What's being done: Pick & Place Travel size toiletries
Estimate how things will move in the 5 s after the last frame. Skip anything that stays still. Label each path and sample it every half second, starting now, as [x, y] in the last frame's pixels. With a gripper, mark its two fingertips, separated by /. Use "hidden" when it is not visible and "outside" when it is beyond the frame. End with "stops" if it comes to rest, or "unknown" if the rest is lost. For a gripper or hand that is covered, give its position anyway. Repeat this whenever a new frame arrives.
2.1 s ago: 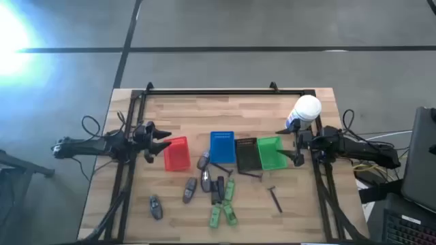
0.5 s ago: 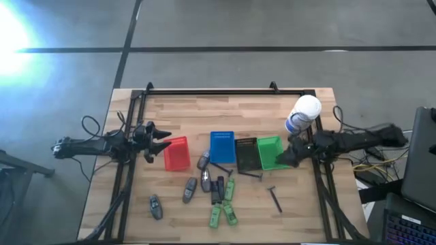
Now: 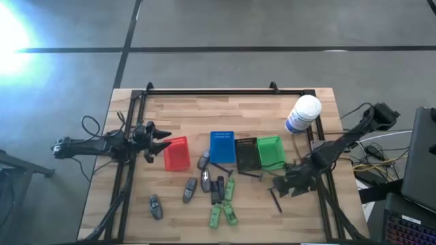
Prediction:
black razor: [275, 199] [276, 199] [279, 198] hidden hidden hidden hidden hidden hidden hidden [269, 157]
robot's right gripper: [280, 197]/[291, 197] [273, 202]/[284, 198] [277, 199]/[280, 198] [267, 185]/[267, 185] [272, 155]/[272, 155] [265, 157]/[270, 157] [261, 179]/[263, 171] [251, 189]/[252, 181] [253, 181]/[255, 171] [252, 180]/[254, 175] [253, 178]/[253, 178]

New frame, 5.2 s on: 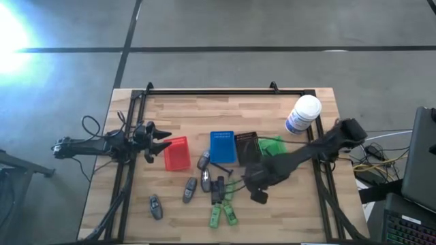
robot's left gripper: [171, 134]/[171, 143] [171, 134]/[171, 143] [171, 134]/[171, 143] [171, 136]/[169, 138] [172, 137]/[170, 140] [173, 145]/[170, 149] [173, 145]/[170, 149] [173, 146]/[171, 150] [173, 146]/[171, 150] [173, 143]/[171, 146] [172, 150]/[172, 157]
robot's right gripper: [256, 181]/[257, 180] [275, 157]/[276, 157] [270, 158]/[276, 155] [247, 166]/[252, 159] [228, 179]/[232, 170] [223, 175]/[227, 167] [221, 167]/[225, 159] [223, 171]/[226, 164] [224, 171]/[225, 170] [226, 167]/[227, 167] [271, 158]/[272, 158]

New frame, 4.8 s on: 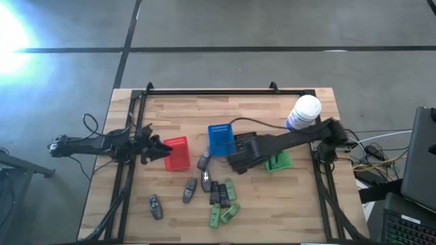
gray bottle: [156, 207] [156, 207] hidden hidden hidden hidden hidden [176, 152] hidden [181, 153] [181, 153]
robot's left gripper: [173, 150]/[172, 154] [173, 149]/[175, 158] [166, 171]/[160, 181] [159, 206]/[150, 215] [164, 208]/[152, 219] [163, 207]/[155, 214] [170, 149]/[176, 155] [176, 147]/[185, 145] [182, 162]/[192, 172] [187, 184]/[201, 193] [191, 183]/[199, 188]
robot's right gripper: [255, 158]/[256, 158] [275, 159]/[278, 158] [261, 162]/[270, 154] [259, 165]/[270, 153] [260, 165]/[269, 152] [258, 166]/[267, 153] [253, 160]/[265, 149] [253, 159]/[266, 148] [256, 159]/[268, 148] [258, 159]/[269, 147] [259, 160]/[269, 146]

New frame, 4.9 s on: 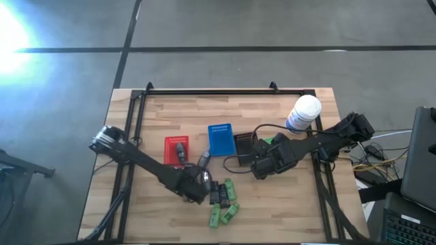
gray bottle: [189, 190] [174, 152] [172, 155] hidden [171, 157] stops
green bottle: [230, 189] [230, 189] [230, 189] [230, 189] hidden hidden hidden [250, 146] [248, 148] stops
robot's left gripper: [191, 185]/[199, 190] [173, 145]/[182, 147] [180, 145]/[193, 154] [178, 153]/[183, 168] [172, 153]/[174, 170] [171, 156]/[175, 171] [191, 157]/[200, 168] [202, 152]/[211, 164] [205, 156]/[211, 166] [186, 142]/[192, 148] [171, 145]/[184, 147]
robot's right gripper: [259, 160]/[269, 146] [259, 159]/[269, 146] [255, 168]/[263, 154] [230, 193]/[242, 183] [228, 194]/[236, 189] [238, 170]/[241, 168] [247, 152]/[254, 149] [250, 154]/[263, 148] stops

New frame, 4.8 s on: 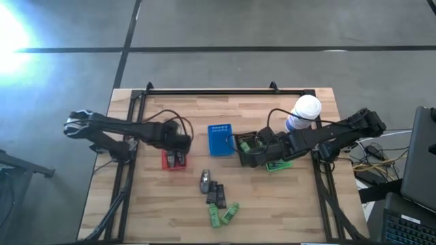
green bottle: [230, 213] [230, 213] [230, 213] hidden hidden hidden hidden hidden hidden hidden [252, 147]
robot's left gripper: [172, 141]/[180, 143] [172, 145]/[187, 149] [172, 139]/[184, 148] [172, 137]/[183, 148] [173, 136]/[182, 148] [172, 136]/[182, 148] [172, 136]/[181, 147] [174, 140]/[180, 155] [185, 149]/[184, 167] [196, 164]/[189, 182] [210, 178]/[196, 185]
robot's right gripper: [249, 151]/[262, 144] [245, 183]/[247, 167] [241, 215]/[233, 202] [233, 220]/[227, 210] [224, 219]/[216, 209] [227, 229]/[217, 219] [233, 222]/[230, 216] [253, 189]/[258, 184] [250, 154]/[256, 154] [248, 153]/[258, 148] [253, 166]/[262, 154]

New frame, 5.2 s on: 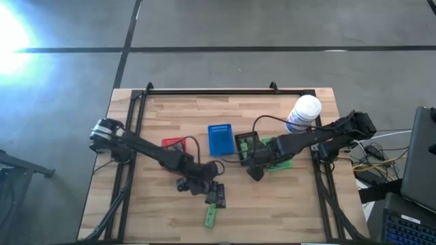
robot's left gripper: [214, 180]/[200, 188] [209, 182]/[201, 186] [189, 154]/[195, 161] [166, 148]/[174, 148] [169, 150]/[181, 150] [167, 152]/[179, 155] [175, 138]/[182, 150] [172, 145]/[175, 159] [185, 160]/[191, 171] [199, 186]/[210, 194] [203, 205]/[216, 213]
robot's right gripper: [254, 167]/[263, 156] [254, 167]/[262, 157] [253, 165]/[262, 158] [249, 163]/[258, 154] [248, 163]/[258, 154] [250, 170]/[258, 161] [232, 186]/[241, 180] [223, 190]/[234, 185] [245, 179]/[256, 174] [272, 168]/[283, 161] [274, 174]/[284, 164]

